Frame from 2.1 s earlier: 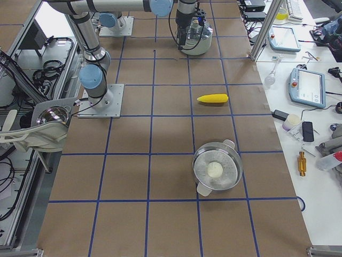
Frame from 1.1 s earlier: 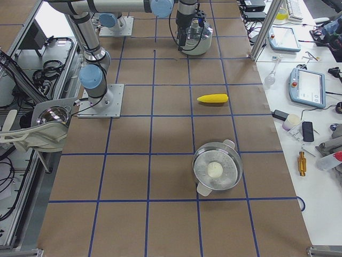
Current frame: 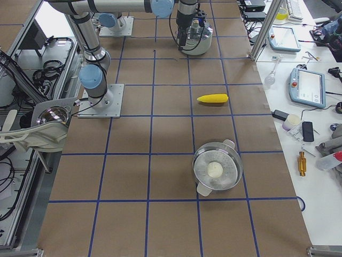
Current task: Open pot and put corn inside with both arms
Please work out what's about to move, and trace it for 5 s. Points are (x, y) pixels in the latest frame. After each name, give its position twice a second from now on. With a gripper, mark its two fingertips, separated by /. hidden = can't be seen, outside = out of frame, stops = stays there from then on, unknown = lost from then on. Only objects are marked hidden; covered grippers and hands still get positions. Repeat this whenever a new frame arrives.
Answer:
yellow corn cob: (213, 99) (213, 99) (213, 99) (213, 99) (213, 99) (213, 99) (213, 99) (213, 99) (213, 99) (213, 99) (214, 87)
glass pot lid: (194, 29) (194, 29) (194, 29) (194, 29) (194, 29) (194, 29) (194, 29) (194, 29) (194, 29) (194, 29) (195, 20)
robot's left gripper: outside outside outside outside (195, 6)/(196, 13) (198, 17)/(199, 24) (198, 20)/(199, 27) (197, 21)/(199, 27) (197, 22)/(198, 27) (197, 22)/(198, 26) (198, 13)/(199, 17)
robot's right gripper: (179, 39)/(180, 50) (179, 40)/(180, 50) (179, 40)/(180, 51) (179, 41)/(179, 51) (180, 42)/(181, 53) (198, 58)/(198, 69) (209, 75)/(210, 86) (211, 85)/(212, 96) (210, 92)/(211, 103) (210, 95)/(210, 104) (211, 98)/(212, 102)

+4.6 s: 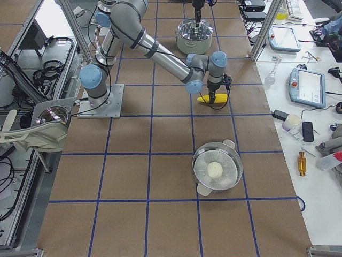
yellow corn cob: (213, 99) (214, 86) (214, 73) (213, 59) (205, 41) (199, 28) (198, 29) (197, 33) (196, 37) stops
glass pot lid: (194, 29) (195, 19) (195, 9) (195, 3) (192, 10) (190, 14) (189, 15) stops
robot's left gripper: (197, 22)/(198, 26) (199, 11)/(200, 15) outside outside (193, 6)/(193, 9) (191, 9)/(192, 12) (191, 9)/(191, 12) (191, 9)/(191, 12) (188, 11)/(189, 14) (189, 6)/(190, 12) outside/(195, 1)
robot's right gripper: (210, 96)/(210, 104) (212, 97)/(212, 101) (215, 84)/(215, 88) (209, 47)/(208, 50) (200, 29)/(200, 32) (196, 29)/(197, 32) (195, 27)/(196, 32) (197, 21)/(199, 29) (204, 29)/(203, 38) (196, 40)/(195, 49) (186, 40)/(186, 50)

